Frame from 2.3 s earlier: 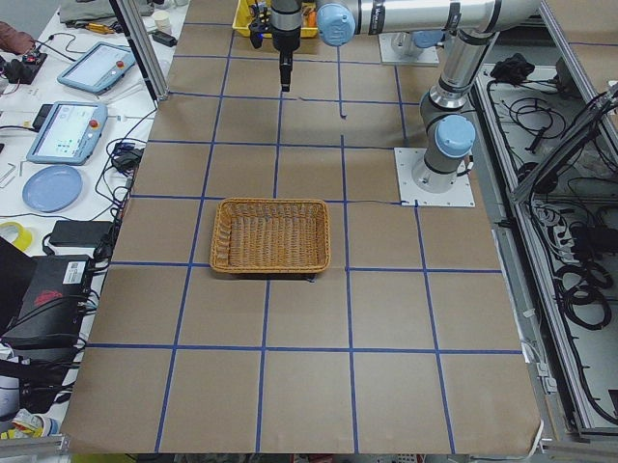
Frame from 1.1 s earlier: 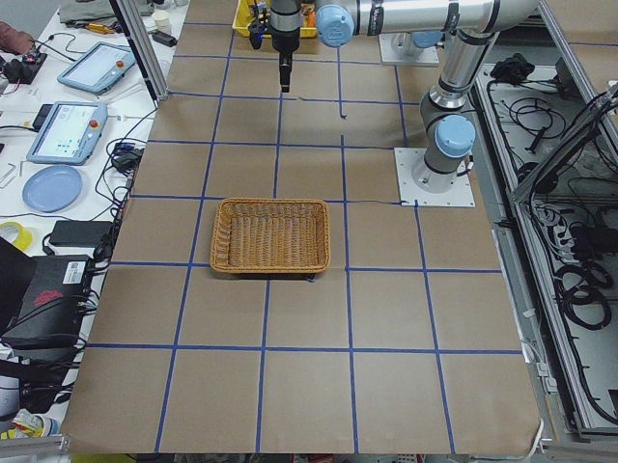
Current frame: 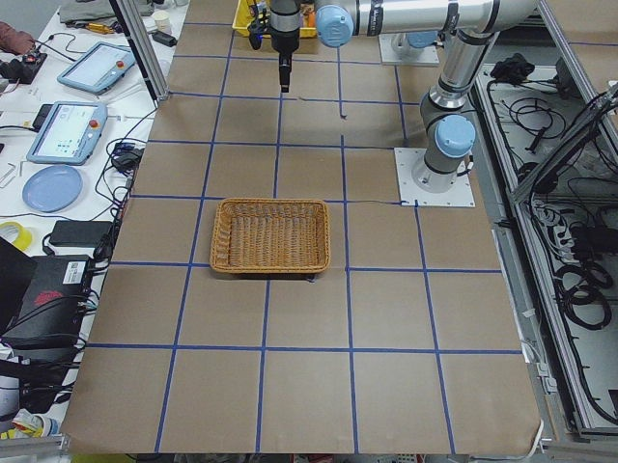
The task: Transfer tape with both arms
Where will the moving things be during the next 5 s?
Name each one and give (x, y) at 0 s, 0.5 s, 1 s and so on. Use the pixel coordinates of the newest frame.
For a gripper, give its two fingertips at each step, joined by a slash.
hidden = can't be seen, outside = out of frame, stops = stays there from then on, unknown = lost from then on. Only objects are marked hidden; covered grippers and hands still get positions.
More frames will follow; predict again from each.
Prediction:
yellow tape roll: hidden hidden hidden hidden hidden hidden hidden (257, 13) (261, 31) (267, 62) (273, 94)
robot's right gripper: outside outside outside outside (283, 7)/outside (284, 13)/(277, 9) (276, 0)/outside outside (250, 32)/(249, 29) (258, 71)/(257, 68) (271, 93)/(270, 89)

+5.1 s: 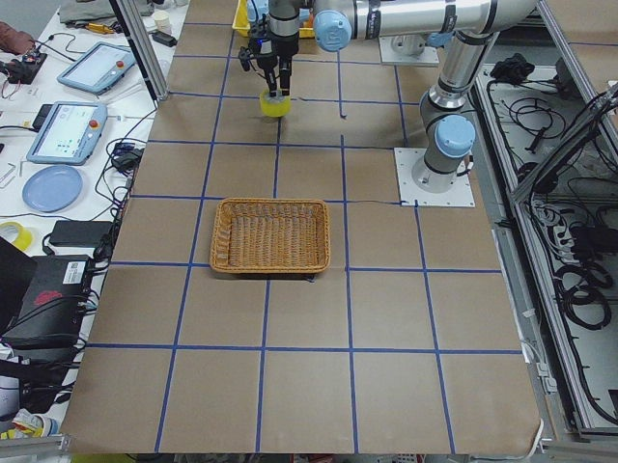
yellow tape roll: (275, 103) (268, 99) (258, 95) (244, 93) (238, 93) stops
robot's left gripper: (286, 96)/(287, 76) (286, 96)/(287, 76) (286, 96)/(287, 77) (286, 96)/(287, 77) (286, 96)/(287, 77) (279, 102)/(279, 83) (243, 109)/(244, 88) (232, 102)/(232, 80) (230, 106)/(231, 85) (236, 108)/(236, 88) (236, 104)/(236, 95)
robot's right gripper: (274, 98)/(273, 95) (275, 102)/(274, 99) (252, 90)/(252, 87) (238, 89)/(237, 85) (237, 85)/(235, 76) (245, 50)/(242, 37) (270, 5)/outside outside stops

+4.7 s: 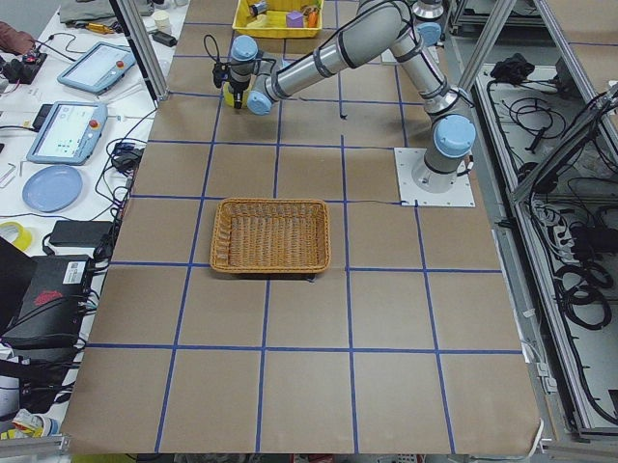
yellow tape roll: (238, 93) (230, 93) (223, 93) (229, 118) (252, 178) (269, 222) (276, 239) stops
robot's left gripper: (237, 108)/(237, 90) (235, 100)/(235, 95) (225, 94)/(225, 89) (218, 127)/(219, 122) (242, 199)/(243, 192) (269, 247)/(270, 241) (270, 255)/(272, 237) (272, 207)/(270, 182) (278, 119)/(274, 97) (284, 84)/(285, 64) (285, 83)/(289, 64)

